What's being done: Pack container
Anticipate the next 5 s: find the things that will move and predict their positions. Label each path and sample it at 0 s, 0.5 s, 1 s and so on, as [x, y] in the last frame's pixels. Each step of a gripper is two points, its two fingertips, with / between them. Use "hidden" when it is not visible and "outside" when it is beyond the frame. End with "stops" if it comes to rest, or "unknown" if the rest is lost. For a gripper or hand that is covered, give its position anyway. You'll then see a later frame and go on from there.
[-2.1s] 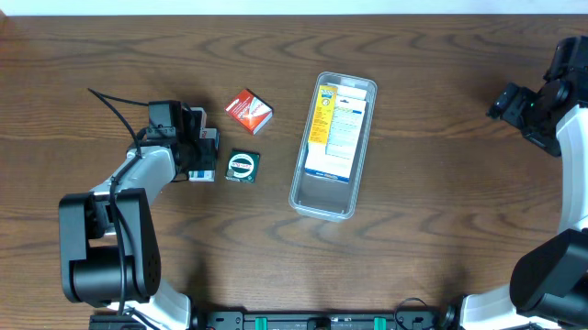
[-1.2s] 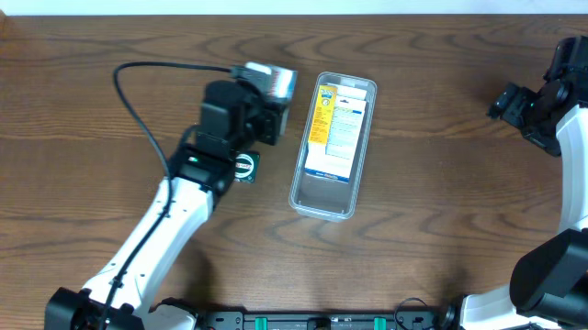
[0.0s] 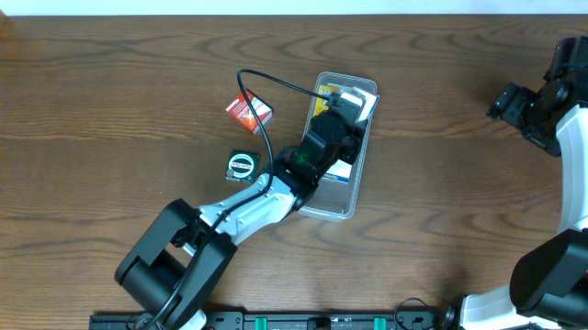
white and blue medicine box: [356, 120] [346, 127] stops
robot's left gripper: [346, 111]/[365, 120] [343, 111]/[367, 121] [341, 106]/[367, 117] [286, 105]/[326, 120] [196, 77]/[241, 80] [213, 83]/[251, 97] [223, 94]/[258, 110] [230, 94]/[263, 114] [232, 91]/[264, 114] [233, 84]/[266, 108] [229, 89]/[262, 112]

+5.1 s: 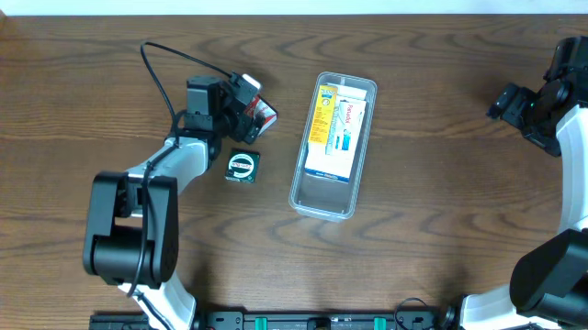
red medicine box: [254, 113] [254, 113] [254, 110] [252, 108] [252, 108] [252, 107] [248, 95] [244, 83] [273, 112] [310, 150] [329, 166]
robot's left gripper: [229, 92]/[262, 115] [236, 95]/[266, 120] [239, 92]/[268, 117] [235, 95]/[264, 118] [233, 102]/[266, 117] [233, 102]/[267, 114] [235, 101]/[264, 111] [224, 77]/[258, 86] [264, 108]/[298, 125] [298, 142]/[329, 166] [306, 162]/[342, 181]

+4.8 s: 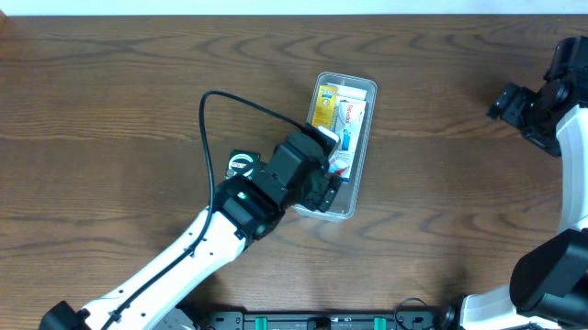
red medicine box: [329, 166] hidden hidden hidden hidden hidden [328, 195] stops
robot's left gripper: [302, 156]/[337, 177] [306, 169]/[344, 182] [303, 170]/[342, 179] [306, 178]/[345, 188] [304, 177]/[348, 188] [285, 142]/[331, 156] [199, 136]/[244, 132] [215, 158]/[256, 157] [219, 169]/[258, 170] stops

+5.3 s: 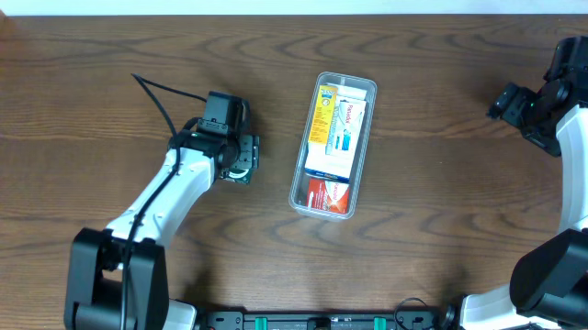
robot's left gripper: [221, 149]/[252, 151] [222, 150]/[252, 158] [223, 157]/[253, 165] [224, 162]/[253, 169] [224, 162]/[253, 169] [224, 162]/[253, 169] [224, 162]/[253, 169] [226, 166]/[251, 172] [228, 166]/[249, 171] [223, 147]/[247, 150] [273, 155]/[296, 164]

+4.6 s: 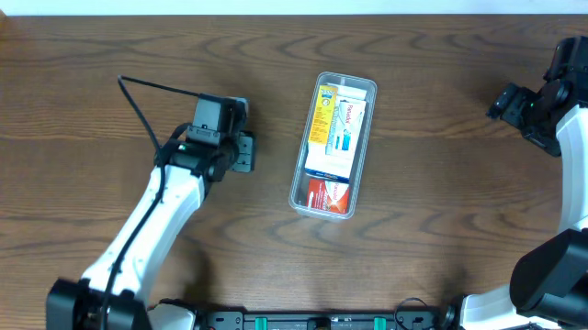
robot's left gripper: [232, 145]/[256, 148] [283, 160]/[306, 170] [306, 174]/[328, 187] [311, 183]/[334, 195] [311, 185]/[334, 195] [309, 184]/[337, 195] [306, 182]/[342, 196] [314, 162]/[352, 179] [281, 152]/[327, 176] [234, 171]/[281, 195] [209, 162]/[261, 179]

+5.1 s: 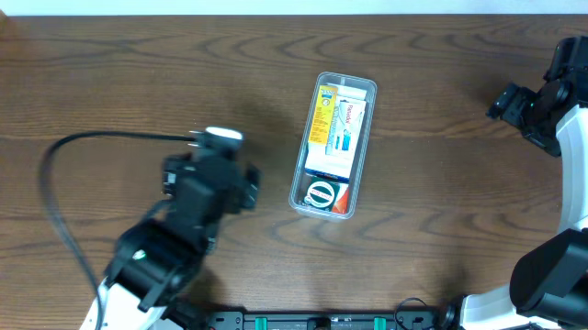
robot's left gripper: [192, 154]/[246, 163] [177, 171]/[223, 173] [177, 189]/[221, 190] [171, 185]/[217, 186] stops
robot's right gripper: [497, 113]/[540, 139] [497, 113]/[540, 139] [497, 113]/[540, 139] [497, 113]/[540, 139] [497, 113]/[540, 139] [491, 114]/[535, 139] [485, 80]/[548, 96] [458, 145]/[517, 146] [430, 176]/[481, 173] [421, 185]/[470, 182] [421, 185]/[470, 182]

